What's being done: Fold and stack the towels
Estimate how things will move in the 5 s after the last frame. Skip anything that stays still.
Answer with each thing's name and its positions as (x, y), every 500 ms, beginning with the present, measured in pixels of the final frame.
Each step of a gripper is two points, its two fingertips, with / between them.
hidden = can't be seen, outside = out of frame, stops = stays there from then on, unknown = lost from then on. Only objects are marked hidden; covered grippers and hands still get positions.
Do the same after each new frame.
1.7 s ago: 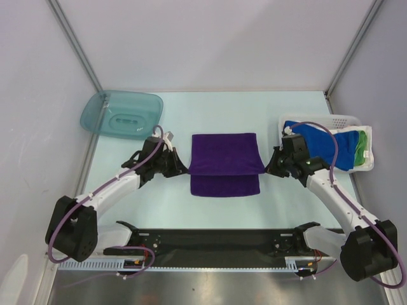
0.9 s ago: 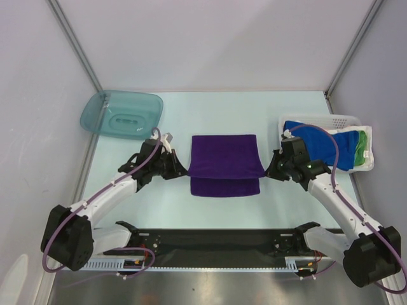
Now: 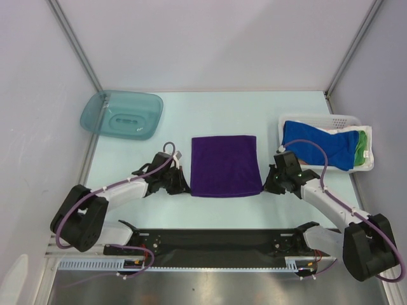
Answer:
purple towel: (226, 167) (226, 167) (226, 168) (226, 168) (226, 167) (225, 165) (224, 165) (224, 164) (224, 164) (223, 163) (223, 159)
robot's left gripper: (191, 191)/(191, 191) (191, 193)/(191, 193) (188, 177)/(195, 176) (192, 145)/(195, 144) (193, 140)/(197, 140) (192, 137)/(196, 137) (187, 136)/(194, 135) (187, 136)/(194, 135) (191, 134)/(196, 134) (195, 133)/(195, 133) (194, 126)/(194, 126)
robot's right gripper: (262, 189)/(262, 189) (264, 192)/(264, 192) (259, 177)/(269, 180) (249, 140)/(254, 141) (256, 140)/(260, 141) (256, 137)/(260, 139) (254, 135)/(258, 137) (252, 135)/(257, 136) (253, 136)/(257, 137) (254, 136)/(254, 136) (256, 131)/(256, 131)

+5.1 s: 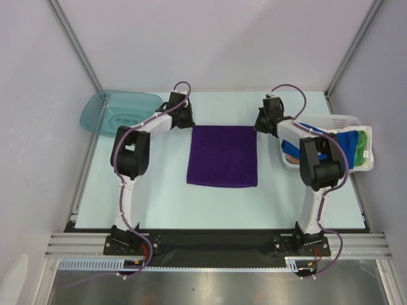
purple towel: (223, 157) (223, 158) (223, 162) (223, 165) stops
robot's left gripper: (194, 125)/(194, 125) (191, 130)/(191, 130) (191, 142)/(191, 142) (184, 151)/(189, 149) (186, 156)/(193, 154) (189, 159)/(193, 157) (190, 159)/(193, 158) stops
robot's right gripper: (257, 128)/(257, 128) (259, 133)/(259, 133) (259, 142)/(259, 142) (258, 150)/(264, 152) (251, 157)/(258, 160) (251, 160)/(257, 162) (252, 163)/(257, 165) (254, 162)/(256, 163) stops

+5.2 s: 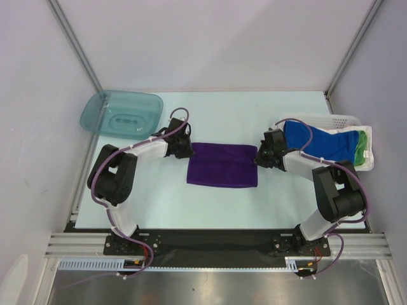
purple towel: (223, 166) (223, 166) (223, 166) (223, 168) (222, 169) (222, 170) (223, 170) (223, 171) (223, 171) (222, 171) (235, 163)
robot's left gripper: (192, 155)/(192, 155) (193, 155)/(193, 155) (191, 150)/(191, 150) (188, 157)/(188, 157) (187, 164)/(187, 164) (186, 170)/(186, 170) (186, 175)/(186, 175) (183, 176)/(187, 175) (186, 163)/(190, 162) (187, 166)/(191, 165) (190, 166)/(193, 166)
robot's right gripper: (254, 162)/(254, 162) (254, 160)/(254, 160) (256, 157)/(256, 157) (258, 162)/(258, 162) (257, 168)/(257, 168) (257, 176)/(257, 176) (257, 181)/(257, 181) (254, 181)/(265, 185) (251, 165)/(263, 169) (246, 168)/(253, 169) (251, 164)/(251, 164)

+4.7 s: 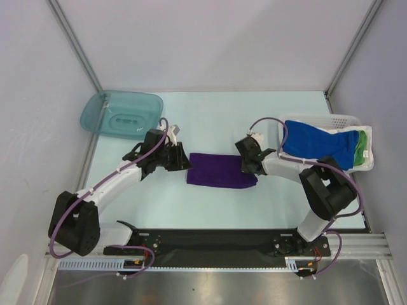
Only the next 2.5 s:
purple towel: (222, 171) (246, 157) (269, 143) (293, 129) (301, 134) (308, 139)
robot's right gripper: (248, 168)/(248, 168) (259, 151)/(259, 151) (286, 128)/(286, 128) (318, 114)/(318, 114) (346, 117)/(348, 117) (323, 129)/(345, 138)

